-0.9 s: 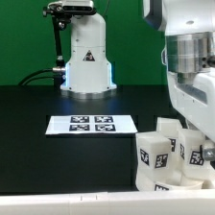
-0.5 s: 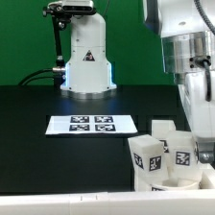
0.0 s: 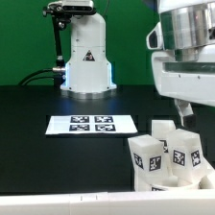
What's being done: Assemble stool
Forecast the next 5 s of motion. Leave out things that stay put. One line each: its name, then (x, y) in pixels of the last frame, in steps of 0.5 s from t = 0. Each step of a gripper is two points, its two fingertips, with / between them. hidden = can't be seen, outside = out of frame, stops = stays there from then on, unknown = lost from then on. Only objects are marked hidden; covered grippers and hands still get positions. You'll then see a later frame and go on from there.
white stool leg: (186, 157) (186, 157) (186, 157) (186, 157) (186, 157) (188, 157) (191, 158) (194, 159) (197, 160) stops
white stool leg: (164, 145) (164, 145) (164, 145) (164, 145) (164, 145) (164, 145) (167, 145) (169, 146) (170, 146) (168, 146) (163, 146)
gripper: (192, 128)/outside (186, 129)/outside (182, 133)/outside (177, 137)/outside (177, 155)/(208, 144) (183, 152)/(201, 147) (182, 151)/(207, 151) (181, 150)/(205, 153) (190, 148)/(203, 154) (202, 146)/(201, 153) (208, 147)/(203, 152)

